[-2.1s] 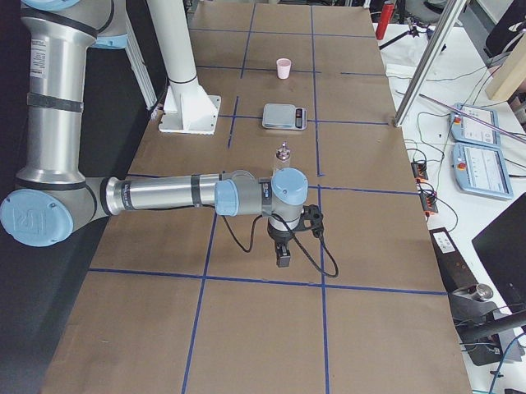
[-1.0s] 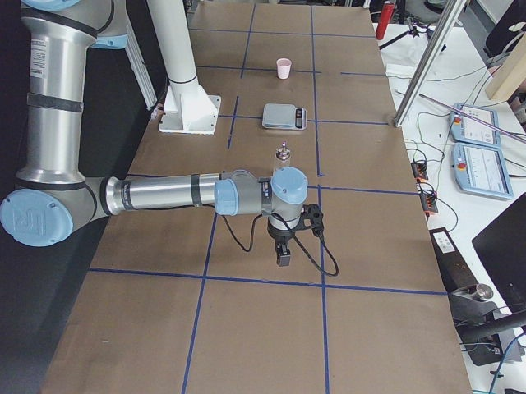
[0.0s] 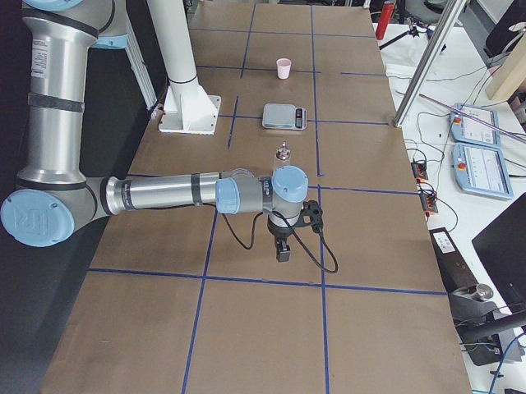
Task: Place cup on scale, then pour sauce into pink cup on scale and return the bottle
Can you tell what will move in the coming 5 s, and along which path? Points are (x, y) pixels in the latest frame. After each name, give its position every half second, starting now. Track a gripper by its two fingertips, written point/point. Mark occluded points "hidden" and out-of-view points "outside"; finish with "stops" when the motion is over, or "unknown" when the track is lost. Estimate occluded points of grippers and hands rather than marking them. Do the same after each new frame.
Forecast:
robot's left gripper: outside outside (303, 5)/(300, 10) (301, 22)/(298, 27) (299, 27)/(297, 33) (298, 33)/(296, 38) (295, 39)/(292, 45) (291, 50)/(289, 57) (289, 54)/(287, 61) (286, 58)/(284, 64) (285, 62)/(285, 63)
robot's right gripper: (275, 231)/(280, 257) (276, 229)/(282, 255) (277, 224)/(284, 249) (277, 221)/(285, 247) (279, 219)/(287, 244) (280, 218)/(289, 243) stops

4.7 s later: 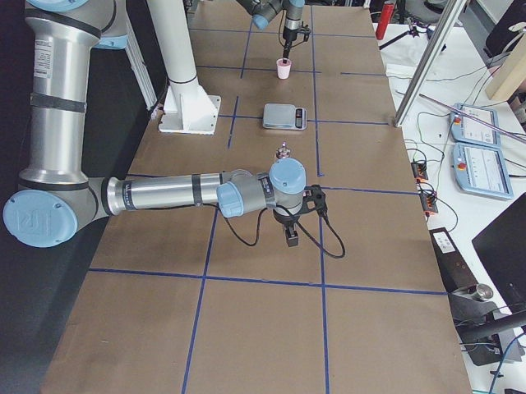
pink cup: (284, 68) (285, 66) (286, 64) (288, 65) (292, 71) (293, 78) (286, 89) (284, 96) (284, 101) stops
robot's left gripper: (286, 60)/(284, 64) (285, 63)/(285, 63) (285, 58)/(285, 59) (290, 57)/(289, 57) (293, 62)/(293, 62) (292, 71)/(292, 71) (286, 83)/(286, 83) (284, 91)/(284, 92) (284, 95)/(284, 96) stops
robot's right gripper: (283, 215)/(290, 241) (283, 215)/(290, 241) (283, 215)/(290, 240) (285, 213)/(293, 238) (286, 211)/(295, 236) (286, 210)/(294, 235) (287, 206)/(294, 231) (286, 204)/(293, 228) (285, 202)/(293, 226) stops

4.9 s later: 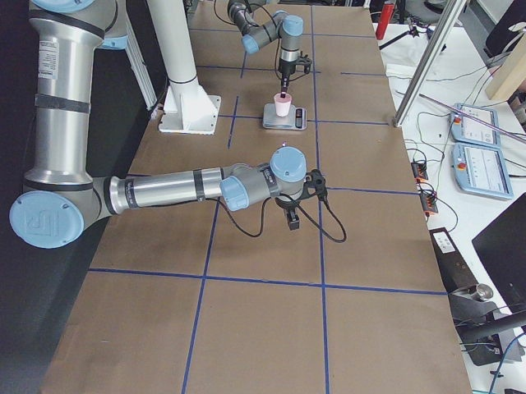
robot's left gripper: (283, 98)/(283, 98) (283, 99)/(283, 100) (282, 87)/(280, 93) (289, 74)/(288, 79) (297, 67)/(296, 72) (308, 55)/(307, 60) (322, 33)/(319, 40) (324, 28)/(321, 35) stops
robot's right gripper: (284, 199)/(291, 224) (284, 198)/(291, 223) (284, 184)/(289, 208) (281, 155)/(283, 178) (265, 142)/(267, 162) (256, 147)/(256, 164) (262, 155)/(262, 171) (268, 155)/(266, 171) (272, 157)/(270, 174) (272, 162)/(271, 179) (274, 163)/(274, 179)

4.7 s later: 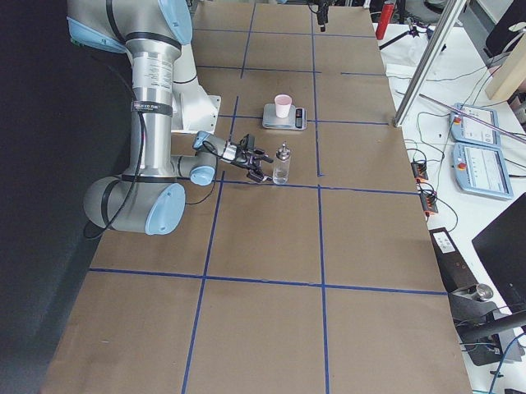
clear glass sauce bottle with metal spout: (281, 166) (281, 166) (281, 166) (281, 166) (281, 166) (282, 163) (283, 149) (285, 136) (287, 125) (289, 116) (291, 115)
robot's right gripper: (273, 163)/(272, 179) (276, 162)/(276, 178) (282, 161)/(281, 176) (284, 160)/(284, 176) (286, 163)/(286, 178) (289, 164)/(289, 175) (290, 150)/(291, 161) (289, 139)/(291, 147) (290, 128)/(294, 135) (294, 121)/(299, 124) (295, 128)/(301, 123)

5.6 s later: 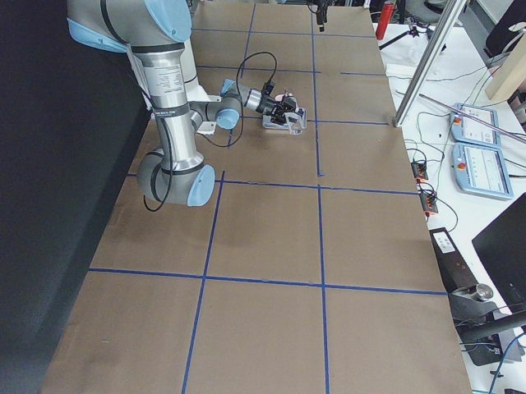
robot's right gripper: (296, 124)/(303, 116) (297, 124)/(303, 114) (299, 123)/(304, 111) (300, 120)/(306, 107) (302, 116)/(307, 102) (303, 116)/(307, 102) (302, 119)/(307, 105) (301, 120)/(306, 108) (297, 122)/(302, 115) (294, 122)/(298, 122) (294, 126)/(295, 134)

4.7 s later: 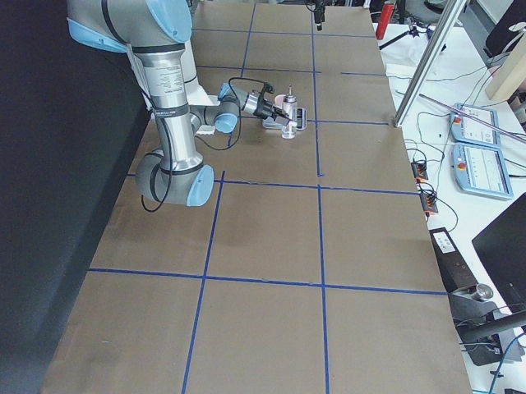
clear glass sauce bottle with metal spout: (289, 116) (288, 133) (286, 146) (283, 159) (282, 164) stops
robot's right gripper: (294, 121)/(297, 125) (295, 133)/(294, 143) (293, 152)/(291, 163) (291, 162)/(289, 174) (290, 164)/(287, 175) (287, 163)/(285, 175) (283, 160)/(280, 176) (277, 160)/(274, 176) (264, 162)/(262, 178) (252, 172)/(251, 190) (250, 185)/(249, 204)

